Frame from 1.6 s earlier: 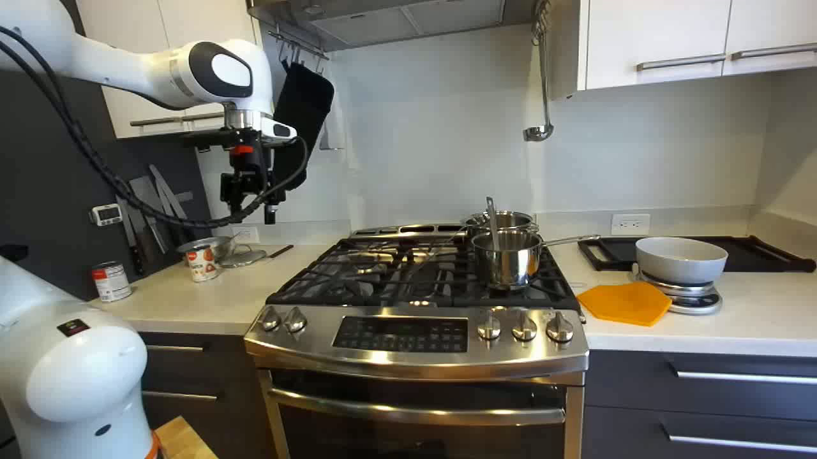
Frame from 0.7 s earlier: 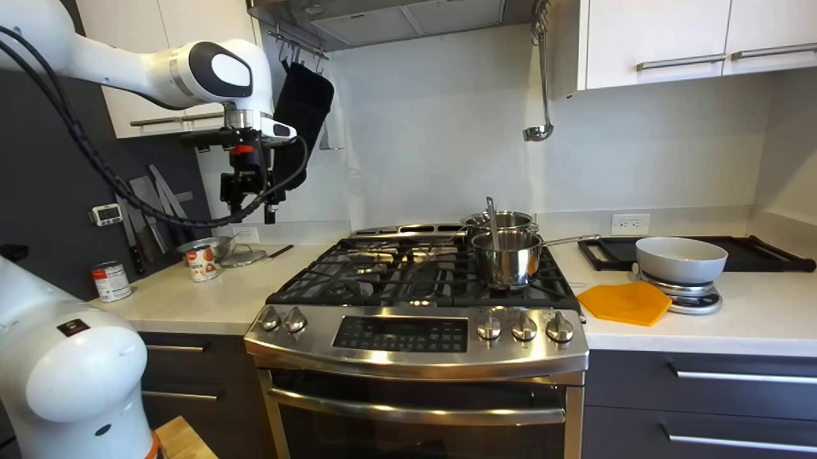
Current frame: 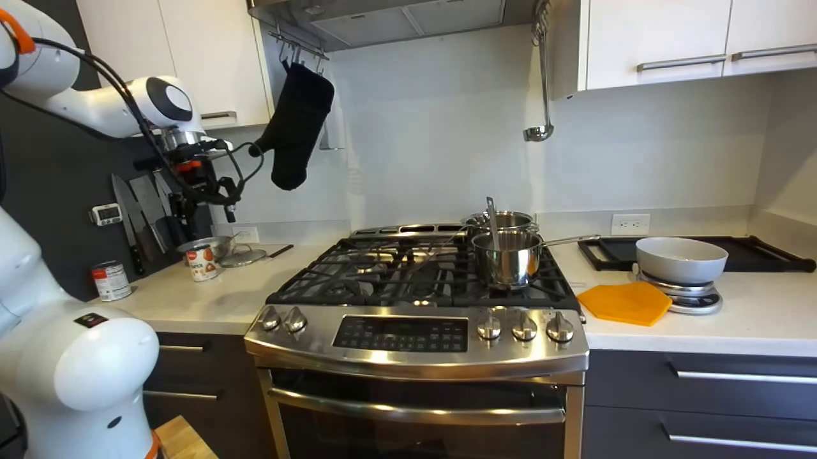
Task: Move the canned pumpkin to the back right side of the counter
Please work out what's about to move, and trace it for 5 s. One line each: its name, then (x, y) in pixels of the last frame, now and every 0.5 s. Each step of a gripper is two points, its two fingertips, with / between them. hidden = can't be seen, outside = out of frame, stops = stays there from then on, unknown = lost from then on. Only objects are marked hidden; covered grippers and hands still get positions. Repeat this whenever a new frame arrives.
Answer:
white and orange pumpkin can: (202, 263) (202, 263) (202, 263) (202, 263) (202, 263) (202, 263) (202, 263) (202, 263) (201, 263) (214, 251) (235, 231)
gripper: (233, 222)/(199, 233) (220, 205)/(188, 218) (217, 208)/(184, 218) (215, 208)/(182, 218) (209, 229)/(175, 235) (207, 242)/(174, 248) (217, 243)/(187, 250) (215, 246)/(187, 252) (211, 253)/(186, 258) (213, 251)/(189, 256) (241, 219)/(218, 225)

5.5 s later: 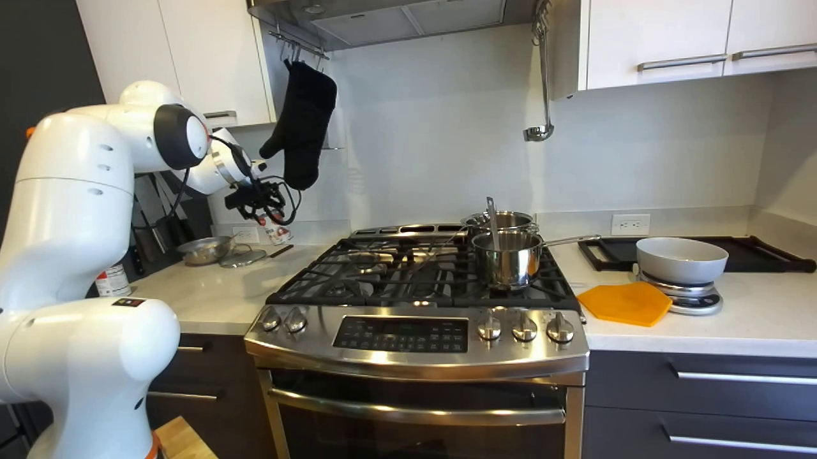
white and orange pumpkin can: (274, 227) (283, 231) (291, 233) (302, 237) (306, 239) stops
gripper: (282, 215)/(263, 223) (290, 220)/(271, 228) (296, 224)/(277, 231) (313, 227)/(295, 233) (316, 231)/(299, 234) (318, 226)/(298, 230) (320, 225)/(300, 229) (316, 238)/(297, 243) (299, 239)/(277, 243) (275, 236)/(249, 241) (261, 221)/(233, 224)

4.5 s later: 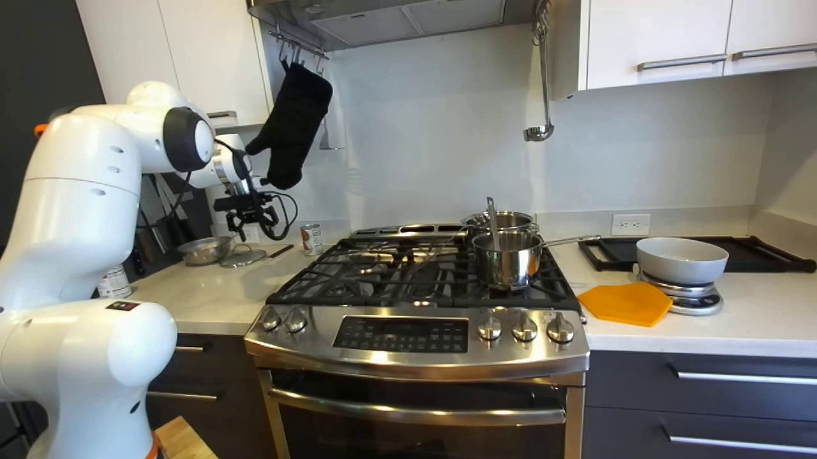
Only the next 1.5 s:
gripper: (273, 236)/(247, 241) (261, 220)/(232, 223) (258, 214)/(232, 216) (257, 210)/(234, 212)

